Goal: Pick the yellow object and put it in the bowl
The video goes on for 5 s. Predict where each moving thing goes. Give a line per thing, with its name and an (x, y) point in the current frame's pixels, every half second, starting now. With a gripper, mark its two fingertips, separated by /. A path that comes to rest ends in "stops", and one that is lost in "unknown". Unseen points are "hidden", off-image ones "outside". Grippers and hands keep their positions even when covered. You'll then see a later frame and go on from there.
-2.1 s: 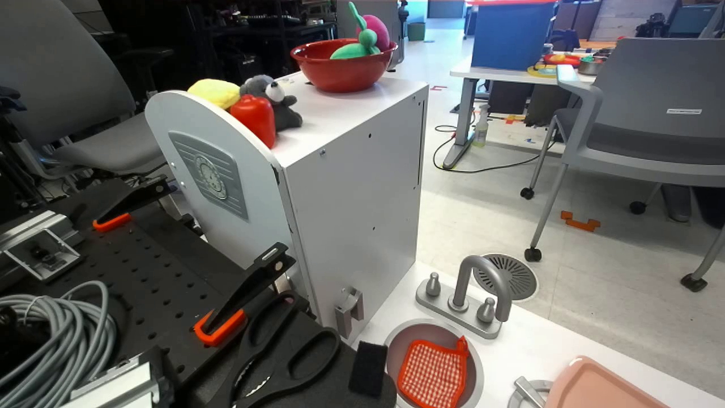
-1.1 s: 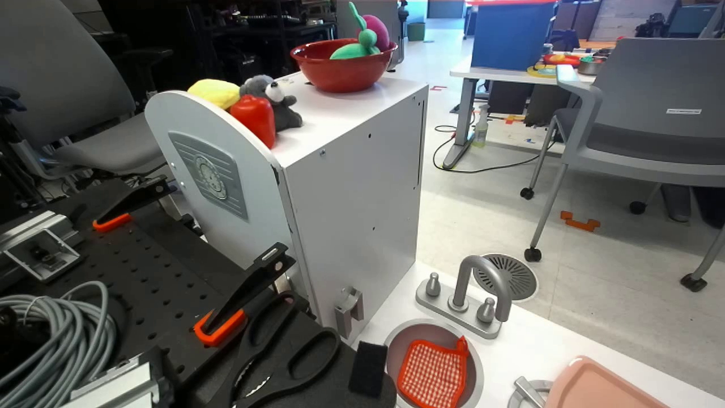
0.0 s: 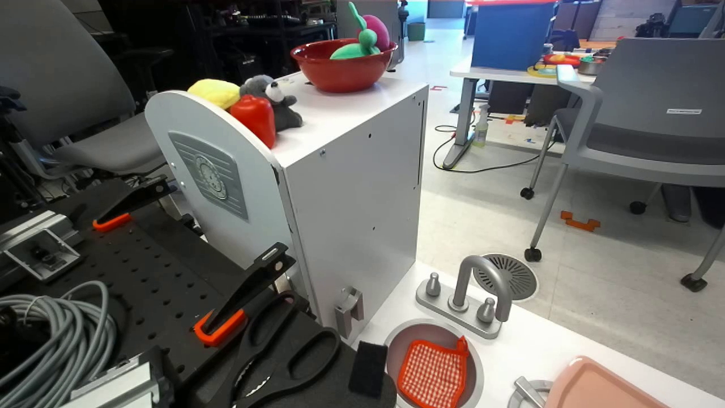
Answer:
black robot gripper: outside outside outside outside (220, 23)/(173, 11) (216, 38)/(168, 25) (198, 42)/(151, 27) (195, 23)/(150, 11) outside outside outside

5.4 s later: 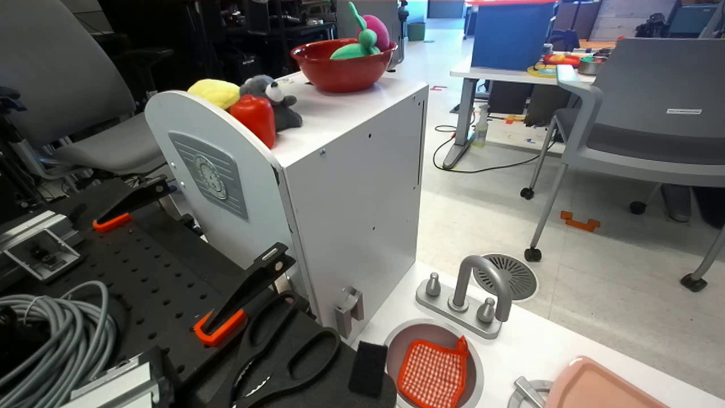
black robot gripper: (259, 29)/(213, 18) (258, 28)/(212, 16) (256, 51)/(211, 39) (248, 67)/(205, 54) (240, 83)/(200, 69) (229, 91)/(195, 78) (216, 92)/(199, 83) (206, 95)/(199, 88) (201, 97)/(196, 90) (199, 93)/(194, 86) (193, 82)/(188, 76)

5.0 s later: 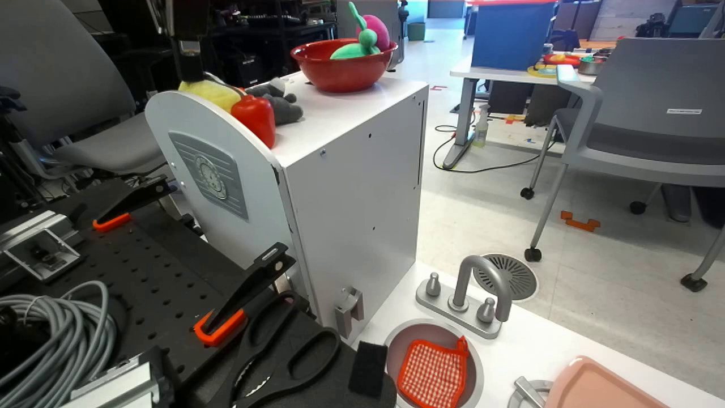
yellow plush with brown stripes: (211, 102) (211, 92) (209, 73) (206, 42) hidden hidden hidden hidden (341, 0) hidden hidden
black robot gripper: (193, 82)/(188, 76) (186, 70)/(183, 64) (179, 46)/(177, 41) (171, 11)/(169, 7) outside outside outside outside outside outside outside

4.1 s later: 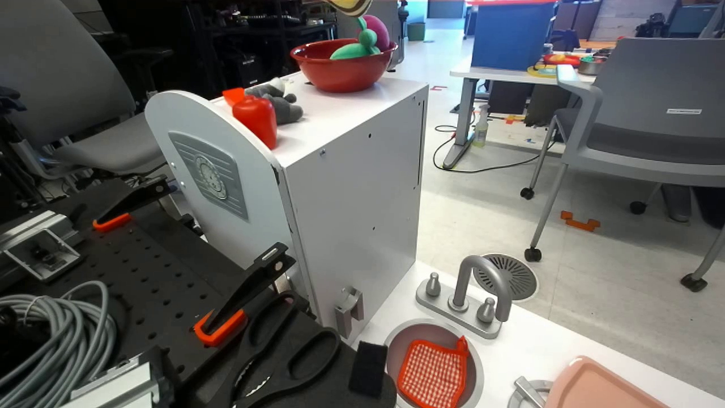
yellow plush with brown stripes: (341, 0) hidden hidden hidden hidden (313, 37) stops

